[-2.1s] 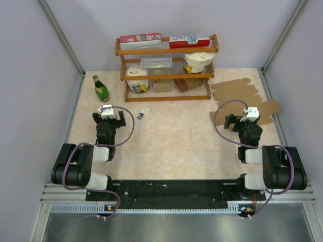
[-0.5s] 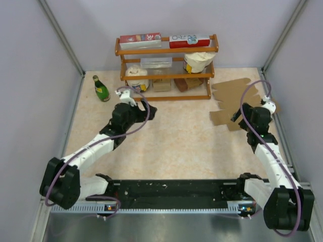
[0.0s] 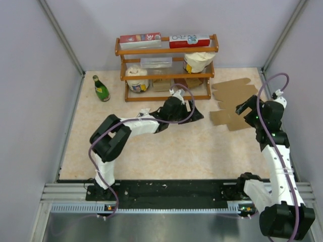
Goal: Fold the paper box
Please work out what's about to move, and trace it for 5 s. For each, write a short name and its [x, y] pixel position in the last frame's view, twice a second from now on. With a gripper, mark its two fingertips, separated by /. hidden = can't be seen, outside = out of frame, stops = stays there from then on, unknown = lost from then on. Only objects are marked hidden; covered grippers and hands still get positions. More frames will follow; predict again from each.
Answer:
flat brown cardboard box blank: [242, 104] [242, 104] [242, 104] [242, 104] [242, 104] [241, 105] [232, 123] [228, 141] [236, 153] [221, 154] [206, 149]
wooden shelf rack with groceries: [167, 68] [167, 68] [167, 68] [167, 68] [167, 68] [167, 68] [167, 69] [165, 75] stops
robot's left gripper: [192, 119]/[203, 117] [213, 123]/[222, 120] [208, 128]/[217, 124] [212, 124]/[220, 120] [214, 123]/[219, 120] [216, 122]/[216, 122] [200, 137]/[200, 137] [191, 151]/[191, 151] [202, 154]/[202, 154] [183, 166]/[183, 166] [169, 160]/[169, 160]
robot's right gripper: [238, 107]/[253, 118] [238, 105]/[252, 116] [237, 106]/[251, 117] [238, 105]/[252, 116] [238, 104]/[251, 115] [237, 105]/[251, 116] [238, 105]/[252, 116] [238, 105]/[252, 116] [238, 106]/[251, 117] [235, 110]/[248, 121] [228, 112]/[242, 121]

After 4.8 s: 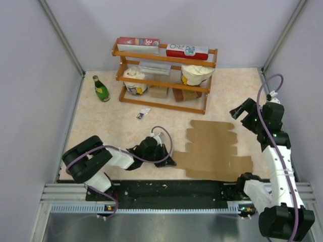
flat brown cardboard box blank: [212, 152] [196, 144] [195, 144] [195, 144] [196, 144] [196, 144] [196, 142] [196, 138] [197, 133] [200, 134] [201, 135]
robot's left gripper: [175, 164]/[175, 164] [162, 159]/[162, 159] [161, 159]/[161, 159] [161, 159]/[161, 159] [161, 160]/[161, 160] [161, 159]/[161, 159] [162, 159]/[162, 159] [167, 155]/[167, 155] [171, 152]/[171, 152] [176, 154]/[176, 154] [178, 157]/[178, 157]
robot's right gripper: [232, 111]/[245, 121] [216, 113]/[226, 118] [206, 106]/[211, 109] [204, 98]/[208, 101] [207, 90]/[211, 94] [207, 83]/[211, 87] [217, 96]/[223, 102] [215, 118]/[223, 124] [216, 145]/[223, 153] [213, 153]/[219, 163] [211, 152]/[215, 158]

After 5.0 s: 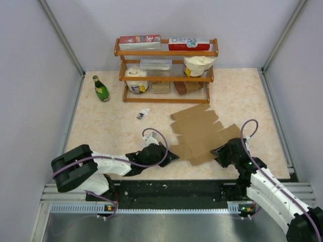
flat brown cardboard box blank: [201, 136] [201, 137] [205, 130] [201, 129] [197, 132] [192, 134] [190, 139] [188, 142] [187, 144] [187, 145] [186, 147]
robot's left gripper: [178, 157]/[178, 157] [176, 161]/[184, 155] [175, 151]/[185, 147] [162, 137]/[176, 140] [149, 122]/[163, 126] [147, 118]/[161, 124] [143, 117]/[157, 124] [146, 116]/[159, 126] [149, 105]/[162, 117] [156, 103]/[166, 115] [164, 114]/[169, 122]
robot's right gripper: [211, 152]/[215, 157] [215, 153]/[215, 154] [223, 137]/[224, 137] [216, 131]/[217, 131] [209, 123]/[209, 123] [207, 122]/[207, 122] [203, 125]/[203, 125] [199, 127]/[199, 127] [198, 128]/[198, 127] [198, 128]/[198, 128] [198, 132]/[198, 132]

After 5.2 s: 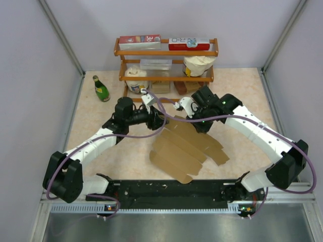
flat brown cardboard box blank: [186, 147] [185, 147] [184, 147] [183, 149] [183, 153] [182, 156] [185, 157] [188, 152] stops
robot's left gripper: [165, 115]/[169, 121] [166, 119]/[166, 119] [164, 122]/[164, 122] [163, 126]/[163, 126] [161, 131]/[161, 131] [159, 134]/[159, 134] [160, 135]/[160, 135] [161, 129]/[165, 129] [143, 116]/[154, 114] [137, 118]/[149, 115] [145, 127]/[156, 126]
robot's right gripper: [198, 131]/[198, 131] [195, 129]/[196, 127] [192, 128]/[199, 119] [196, 122]/[210, 110] [203, 116]/[221, 106] [204, 117]/[223, 110] [204, 119]/[223, 113] [203, 120]/[222, 115] [203, 123]/[222, 117] [204, 125]/[223, 120] [207, 124]/[225, 124]

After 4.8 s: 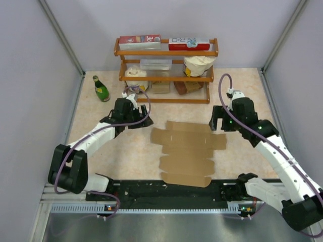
robot's left gripper: [142, 124]/[153, 122] [139, 128]/[150, 125] [137, 131]/[148, 127] [139, 133]/[150, 129] [141, 133]/[151, 130] [145, 136]/[155, 133] [173, 152]/[179, 153] [184, 165]/[184, 165] [182, 169]/[182, 169] [173, 167]/[173, 167] [167, 164]/[167, 164]
robot's right gripper: [210, 123]/[228, 123] [204, 124]/[221, 125] [202, 129]/[218, 130] [201, 128]/[216, 129] [201, 130]/[216, 130] [200, 131]/[216, 130] [202, 128]/[218, 126] [202, 126]/[218, 125] [202, 124]/[218, 123] [200, 127]/[215, 125] [192, 125]/[204, 119]

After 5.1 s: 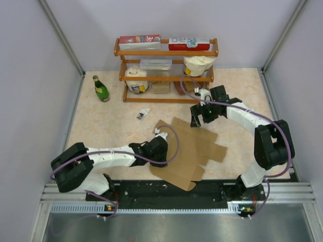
flat brown cardboard box blank: [185, 153] [185, 153] [185, 154] [184, 155] [185, 156] [186, 157] [181, 150] [182, 145] [183, 140] [181, 140] [179, 142]
robot's left gripper: [166, 164]/[166, 164] [166, 164]/[166, 164] [167, 164]/[167, 164] [168, 165]/[168, 165] [169, 166]/[169, 166] [171, 166]/[171, 166] [168, 163]/[168, 163] [161, 151]/[161, 151] [156, 151]/[156, 151] [152, 144]/[152, 144] [151, 143]/[151, 143]
robot's right gripper: [191, 126]/[203, 120] [191, 129]/[201, 125] [189, 130]/[196, 127] [190, 131]/[193, 129] [189, 132]/[192, 131] [189, 135]/[190, 134] [191, 131]/[191, 131] [193, 127]/[193, 127] [197, 125]/[197, 125] [196, 125]/[196, 125] [195, 127]/[195, 127]

